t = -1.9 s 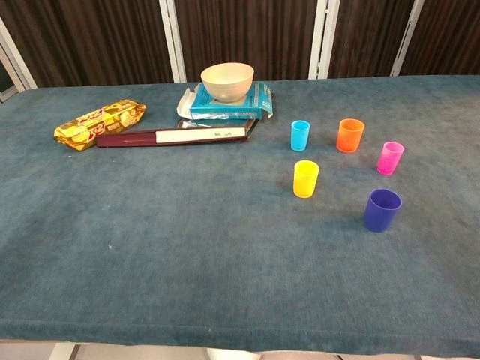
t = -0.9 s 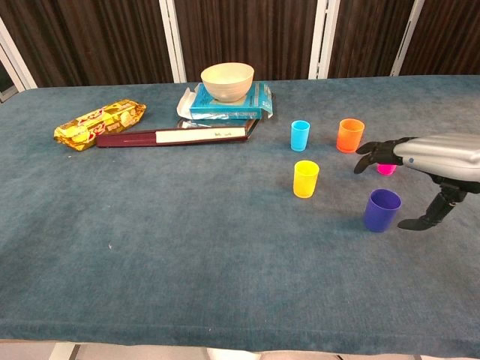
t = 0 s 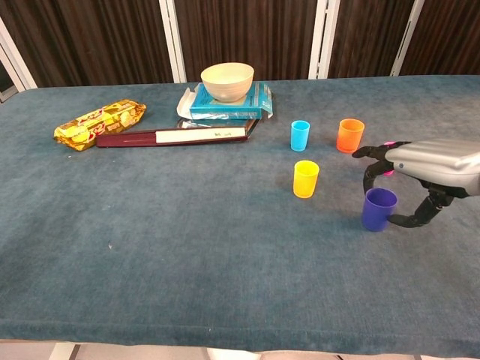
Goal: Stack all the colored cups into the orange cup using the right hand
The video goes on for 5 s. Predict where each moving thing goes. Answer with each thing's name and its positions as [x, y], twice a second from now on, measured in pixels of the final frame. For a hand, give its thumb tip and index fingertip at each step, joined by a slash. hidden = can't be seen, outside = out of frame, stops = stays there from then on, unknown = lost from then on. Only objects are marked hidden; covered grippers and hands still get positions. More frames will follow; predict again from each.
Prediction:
dark blue cup: [379, 209] [385, 150] [374, 95] [357, 109] [351, 129] [350, 135] hidden hidden hidden [350, 135] [350, 135]
yellow cup: [305, 179] [305, 179] [305, 179] [305, 179] [305, 179] [305, 179] [305, 179] [305, 176] [305, 162] [344, 110] [357, 99]
five-fingered robot hand: [389, 218]/[367, 195] [393, 159]/[377, 134] [377, 103]/[370, 78] [361, 116]/[355, 92] [354, 124]/[343, 96] [340, 141]/[318, 98] [321, 183]/[295, 147] [313, 184]/[298, 160] [310, 170]/[299, 146] [346, 117]/[341, 91] [359, 106]/[356, 82]

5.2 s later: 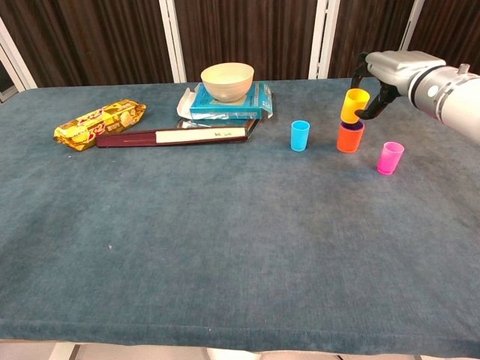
yellow cup: [354, 106] [353, 121] [350, 133] [350, 133] hidden hidden hidden [350, 133] stops
light blue cup: [299, 136] [299, 136] [299, 136] [299, 136] [299, 136] [300, 136] [300, 128] [348, 96] [368, 99] [358, 111] [353, 121]
five-fingered robot hand: [356, 112]/[353, 90] [357, 120]/[351, 91] [343, 126]/[334, 93] [313, 135]/[307, 113] [294, 142]/[290, 127] [295, 140]/[293, 125] [295, 133]/[293, 117] [343, 101]/[340, 86] [363, 104]/[360, 90] [353, 116]/[349, 103] [352, 120]/[346, 96]

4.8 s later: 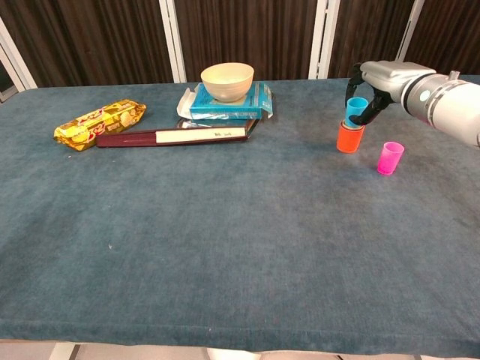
light blue cup: [355, 112] [350, 133] stops
pink cup: [390, 158] [390, 158] [390, 158] [390, 158] [390, 158] [390, 158] [389, 157] [377, 116] [361, 100] [353, 120] [349, 132]
five-fingered robot hand: [350, 118]/[347, 106] [355, 123]/[344, 82] [419, 146]/[388, 102] [403, 154]/[384, 131] [397, 160]/[380, 142] [391, 162]/[380, 149] [391, 160]/[381, 148] [380, 119]/[375, 101] [363, 103]/[360, 84] [359, 115]/[352, 85] [360, 120]/[352, 77]

